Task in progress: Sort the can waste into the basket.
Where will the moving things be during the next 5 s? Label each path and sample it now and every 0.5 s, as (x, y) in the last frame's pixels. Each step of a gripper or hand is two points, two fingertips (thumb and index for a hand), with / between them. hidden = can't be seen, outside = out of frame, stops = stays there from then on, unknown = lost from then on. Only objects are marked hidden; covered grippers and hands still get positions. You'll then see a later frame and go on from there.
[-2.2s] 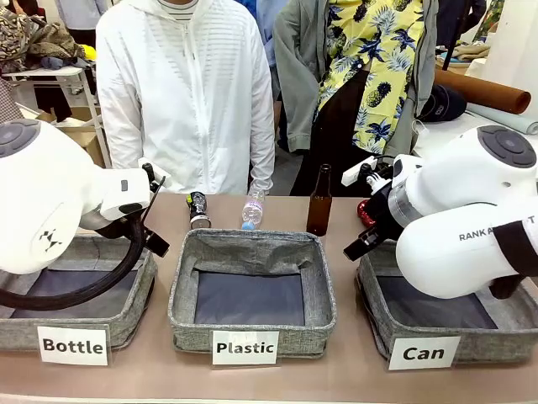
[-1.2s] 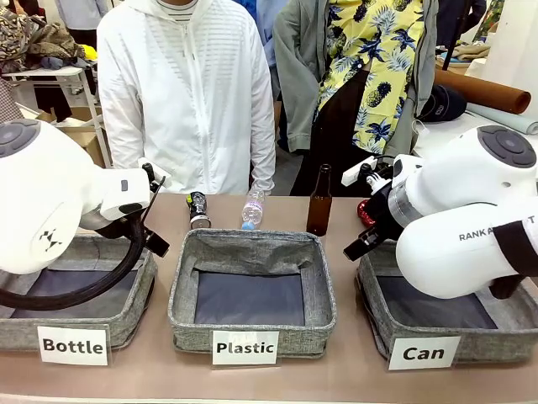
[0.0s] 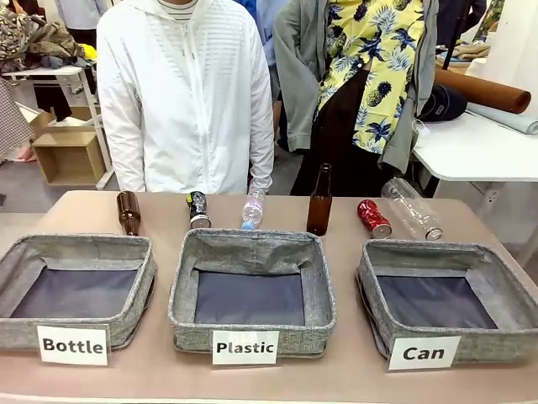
large clear plastic bottle: (412, 209) (412, 209) (412, 209) (414, 202) (418, 191) (432, 143) (319, 104) (209, 159) (211, 237) (215, 265) (218, 287)
hand on the left: outside outside outside outside outside outside (180, 161)/(185, 173) (201, 146)/(207, 174) (212, 202)/(192, 259) (207, 203)/(188, 240) (199, 193)/(186, 212)
hand on the right: outside outside (348, 185)/(356, 187) (361, 186)/(376, 183) (382, 187)/(409, 176) (400, 152)/(435, 129) (307, 104)/(327, 118) (218, 133)/(224, 157) (215, 142)/(221, 160) (216, 143)/(222, 160) (218, 147)/(222, 160)
robot's left gripper: outside/(13, 201) (11, 176)/(20, 217) outside/(7, 214) stops
robot's right gripper: outside outside outside outside (514, 210)/(481, 184) outside outside outside (480, 224)/(442, 207) (469, 217)/(431, 206) (417, 207)/(384, 204)

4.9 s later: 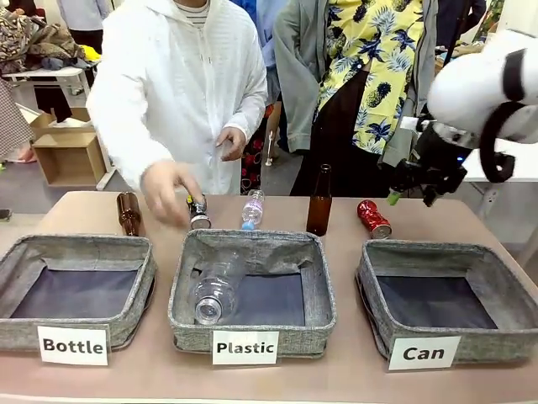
crushed red can: (374, 220) (374, 220) (374, 220) (396, 211) (419, 202) (441, 194) (479, 224) (491, 242) (484, 244) (466, 266) (445, 296)
brown glass bottle: (319, 203) (319, 203) (319, 203) (306, 181) (293, 159) (280, 136) (203, 145) (128, 195) (105, 271) (110, 290) (110, 289)
hand on the left: (203, 204)/(185, 226) (186, 151)/(191, 158) (185, 149)/(190, 155) (190, 145)/(195, 151) (195, 141)/(200, 147) (200, 137)/(204, 143) (182, 145)/(179, 159) (148, 198)/(127, 216) (129, 265)/(86, 287) (159, 195)/(140, 210) (190, 135)/(192, 141)
hand on the right: (217, 145)/(222, 160) (221, 154)/(222, 162) (221, 157)/(223, 164) (236, 143)/(242, 151) (252, 129)/(262, 139) (267, 115)/(282, 126) (224, 122)/(233, 134) (201, 127)/(206, 141) (206, 130)/(210, 143) (209, 133)/(212, 142) (213, 140)/(215, 147)
robot's left gripper: outside/(8, 215) outside/(8, 215) outside/(8, 215) outside/(8, 215) outside/(8, 215) outside/(7, 214) outside/(7, 214) outside/(8, 215) outside outside outside
robot's right gripper: (424, 206)/(390, 203) (398, 212)/(367, 212) (387, 223)/(356, 220) (376, 225)/(361, 224) (379, 223)/(365, 222) (422, 207)/(422, 207) (491, 232)/(491, 232) (463, 267)/(463, 267) (466, 268)/(467, 270) (461, 259)/(463, 270) (451, 249)/(455, 269)

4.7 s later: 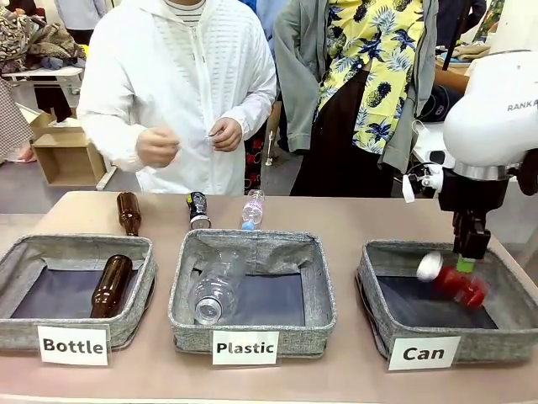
crushed red can: (452, 280) (440, 306) (441, 314) stops
small water bottle with blue cap: (253, 210) (253, 210) (254, 210) (293, 161) (296, 238) (287, 285) (281, 298) (277, 299) (284, 299) stops
brown glass bottle: (129, 214) (129, 214) (129, 214) (129, 214) (129, 214) (129, 214) (129, 214) (129, 214) (129, 214) (121, 218) (83, 238)
hand on the left: (177, 140)/(178, 147) (198, 131)/(202, 137) (191, 133)/(194, 139) (192, 138)/(197, 143) (183, 147)/(187, 153) (179, 156)/(182, 161) (186, 150)/(190, 156) (195, 140)/(199, 146) (173, 152)/(172, 161) (128, 187)/(107, 205) (98, 221)/(64, 231)
hand on the right: (209, 134)/(213, 141) (216, 144)/(217, 151) (245, 205)/(265, 211) (279, 167)/(303, 175) (276, 238)/(313, 249) (265, 277)/(307, 293) (247, 229)/(273, 242) (222, 148)/(224, 155) (199, 134)/(200, 139) (192, 130)/(193, 135) (187, 129)/(188, 135)
robot's left gripper: outside outside (33, 200)/(42, 239) (45, 206)/(51, 244) (47, 206)/(53, 244) (47, 206)/(53, 244) (91, 183)/(81, 213) (179, 189)/(149, 207) (179, 189)/(149, 206) (183, 180)/(155, 197) outside
robot's right gripper: (458, 247)/(464, 271) (446, 247)/(445, 263) (469, 226)/(463, 205) (479, 205)/(484, 164) (476, 209)/(478, 172) stops

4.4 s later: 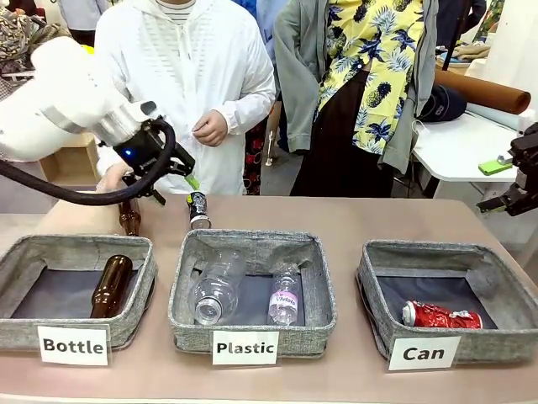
brown glass bottle: (129, 214) (91, 234) (53, 255) (34, 272) (42, 287) stops
hand on the left: (134, 180)/(116, 200) (104, 214)/(73, 226) (74, 248)/(30, 252) (74, 241)/(36, 243) (120, 173)/(117, 182) (175, 153)/(179, 160) (193, 150)/(196, 157) (187, 152)/(191, 159) outside outside outside
hand on the right: (193, 130)/(194, 135) (188, 129)/(189, 135) (183, 129)/(183, 135) (184, 130)/(185, 136) (195, 133)/(197, 140) (197, 137)/(198, 143) (197, 141)/(198, 146) (192, 146)/(192, 151) outside outside outside
robot's left gripper: (195, 188)/(165, 204) (22, 169)/(22, 203) outside outside outside outside outside (82, 163)/(71, 202) (166, 193)/(139, 217) (170, 195)/(140, 215) (202, 189)/(169, 200)

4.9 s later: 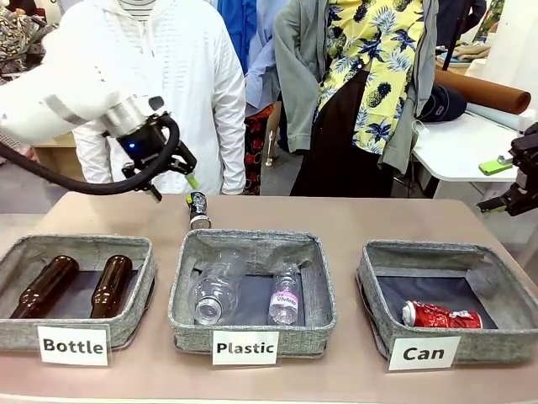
crushed black can: (198, 210) (198, 210) (198, 210) (198, 210) (198, 210) (195, 205) (188, 193) (181, 181) (199, 180) (224, 182) (347, 183)
robot's left gripper: (197, 189)/(164, 200) (219, 194)/(187, 200) (213, 210)/(181, 212) (215, 214)/(183, 219) (206, 217)/(195, 219) (206, 218)/(194, 220) (206, 201)/(193, 203) (201, 175)/(190, 175) (135, 234)/(134, 231) (175, 213)/(170, 209) (388, 207)/(379, 195)
robot's right gripper: (477, 209)/(479, 172) (478, 209)/(479, 172) (478, 209)/(479, 172) (478, 209)/(479, 172) (478, 209)/(479, 172) (478, 209)/(479, 172) (478, 209)/(479, 172) (478, 209)/(479, 171) (478, 209)/(479, 172) (486, 216)/(483, 181) outside

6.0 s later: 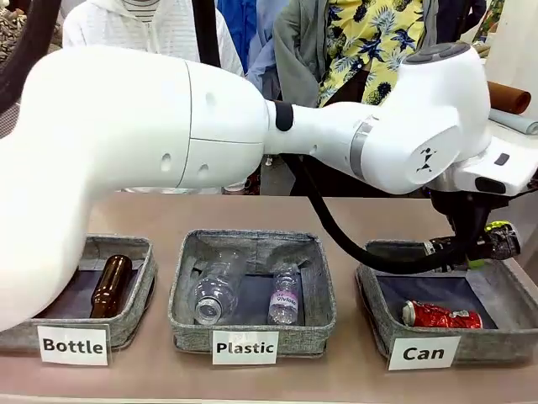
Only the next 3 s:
crushed red can: (442, 318) (434, 316) stops
crushed black can: (472, 247) (430, 272) (427, 285) stops
robot's left gripper: (482, 269)/(469, 242) (480, 266)/(464, 233) (453, 240)/(434, 206) (329, 196)/(306, 174) (197, 184)/(182, 192) (126, 188)/(130, 212) (135, 173)/(138, 198)
robot's right gripper: outside outside outside (499, 227)/(494, 202) (418, 216)/(417, 185) (413, 199)/(413, 162) (409, 200)/(412, 161)

